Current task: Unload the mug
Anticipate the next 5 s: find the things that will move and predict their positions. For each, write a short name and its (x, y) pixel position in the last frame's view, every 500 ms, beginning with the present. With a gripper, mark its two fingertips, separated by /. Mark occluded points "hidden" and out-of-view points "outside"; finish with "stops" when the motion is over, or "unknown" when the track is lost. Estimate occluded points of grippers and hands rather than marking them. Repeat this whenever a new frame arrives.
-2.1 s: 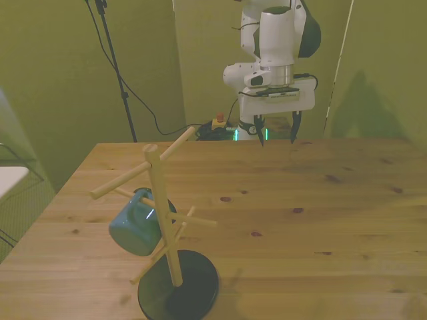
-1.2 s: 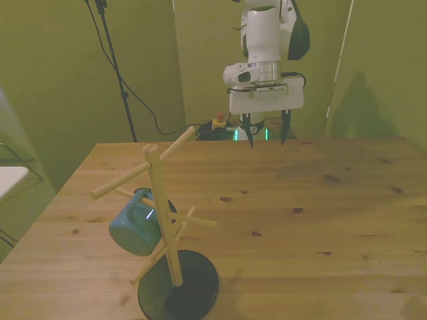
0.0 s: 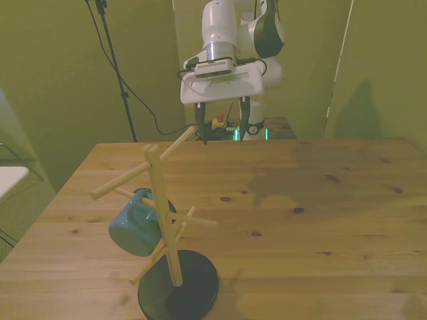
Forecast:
gripper: (209, 142)/(242, 139) (189, 144)/(226, 142) (164, 150)/(198, 149) (148, 157)/(181, 156) (134, 168)/(164, 169) (130, 166)/(164, 167) (148, 182)/(183, 183) (136, 200)/(169, 203) (128, 205)/(162, 209) (124, 218)/(160, 221) (118, 227)/(154, 231)

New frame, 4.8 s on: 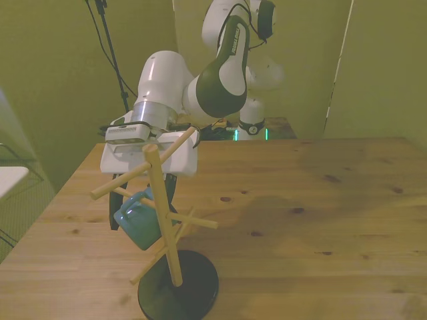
blue mug: (146, 218) (144, 220) (143, 222) (144, 221) (134, 217) (122, 212) (117, 212) (111, 213) (137, 186) (182, 164) (217, 157)
gripper: (119, 226)/(154, 230) (120, 229)/(151, 232) (125, 230)/(141, 232) (127, 230)/(129, 231) (118, 226)/(118, 226) (104, 220)/(104, 220) (92, 213)/(92, 213) (98, 217)/(98, 217) (116, 190)/(116, 190) (171, 177)/(171, 177) (213, 155)/(213, 155)

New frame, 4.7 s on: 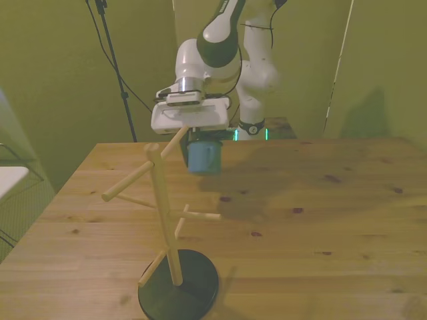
blue mug: (204, 157) (226, 157) (240, 153) (244, 145) (248, 148) (250, 155) (250, 166) (250, 172) (251, 175) stops
gripper: (192, 164)/(192, 164) (220, 156)/(220, 156) (226, 156)/(226, 156) (230, 147)/(230, 147) (234, 145)/(234, 145) (237, 153)/(237, 153) (235, 167)/(235, 167) (235, 169)/(235, 169) (233, 168)/(238, 169) (221, 166)/(240, 170) (217, 160)/(246, 162)

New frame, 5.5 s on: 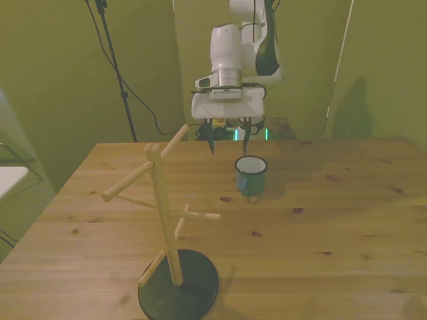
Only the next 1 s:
gripper: (215, 152)/(243, 152) (209, 143)/(237, 140) (210, 146)/(235, 144)

